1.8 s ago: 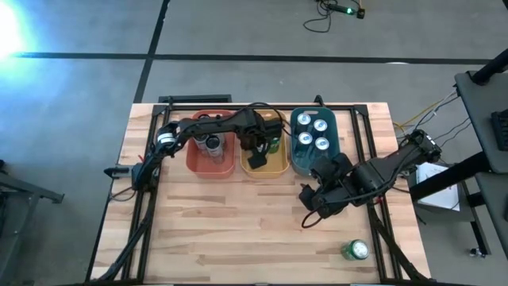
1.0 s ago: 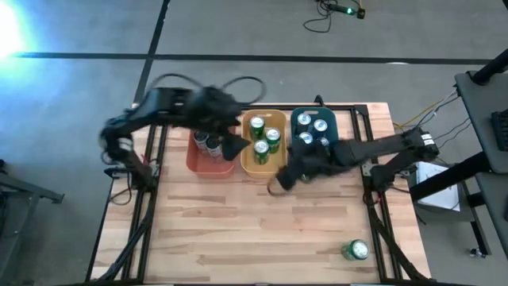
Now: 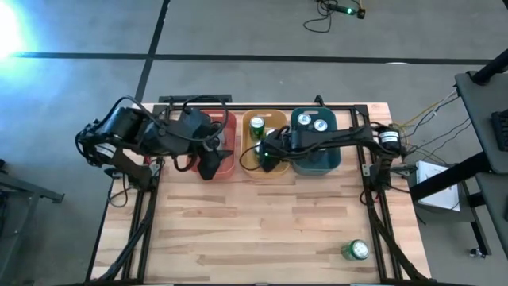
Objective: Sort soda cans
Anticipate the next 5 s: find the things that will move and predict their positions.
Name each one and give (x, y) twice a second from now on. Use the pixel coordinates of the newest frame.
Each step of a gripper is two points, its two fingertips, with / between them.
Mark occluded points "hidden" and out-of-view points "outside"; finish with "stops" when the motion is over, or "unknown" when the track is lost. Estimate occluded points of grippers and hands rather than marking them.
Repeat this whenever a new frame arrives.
green soda can: (355, 250) (355, 250) (355, 250) (355, 250) (355, 250) (355, 250) hidden hidden (353, 250) (319, 236) (286, 184)
left gripper: (233, 151)/(223, 129) (233, 151)/(223, 129) (233, 150)/(223, 129) (232, 156)/(222, 135) (230, 167)/(221, 145) (247, 189)/(241, 168) (251, 219)/(248, 198) (248, 234)/(247, 212) (245, 238)/(245, 216) (245, 238)/(244, 216) (238, 242)/(236, 221)
right gripper: (261, 157)/(263, 145) (260, 158)/(263, 145) (259, 159)/(263, 145) (271, 171)/(274, 156) (292, 191)/(292, 173) (326, 226)/(325, 207) (341, 247)/(342, 226) (344, 254)/(348, 234) (344, 255)/(349, 238) (315, 242)/(320, 226) (282, 189)/(284, 173)

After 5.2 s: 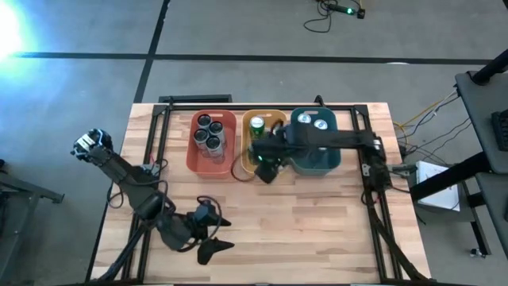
left gripper: (235, 245)/(232, 224) (232, 247)/(228, 227) (232, 246)/(227, 225) (228, 239)/(224, 218) (222, 223)/(219, 202) (220, 206)/(215, 186) (219, 188)/(211, 170) (220, 191)/(212, 173) (219, 194)/(212, 175) (213, 193)/(207, 173) (209, 193)/(203, 173)
right gripper: (271, 164)/(271, 149) (268, 162)/(270, 146) (268, 162)/(270, 146) (268, 161)/(270, 146) (269, 160)/(271, 144) (270, 157)/(271, 141) (270, 155)/(271, 139) (270, 154)/(271, 139) (270, 153)/(271, 138) (270, 150)/(271, 134) (272, 151)/(273, 135)

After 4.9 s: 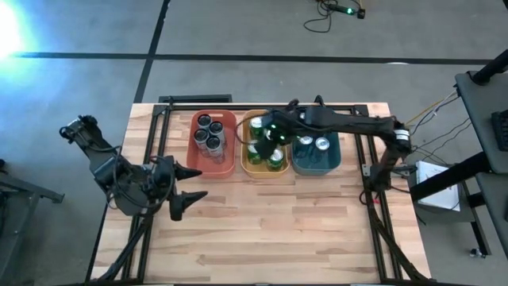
left gripper: (209, 192)/(202, 172) (210, 198)/(206, 174) (234, 155)/(228, 132) (250, 136)/(243, 118) (235, 145)/(229, 126) (221, 155)/(215, 134) (200, 163)/(197, 144) (202, 171)/(200, 153) (205, 174)/(204, 155) stops
right gripper: (270, 148)/(271, 131) (279, 163)/(284, 149) (287, 157)/(291, 153) (314, 155)/(317, 152) (319, 165)/(321, 162) (324, 175)/(325, 172) (319, 170)/(320, 168) stops

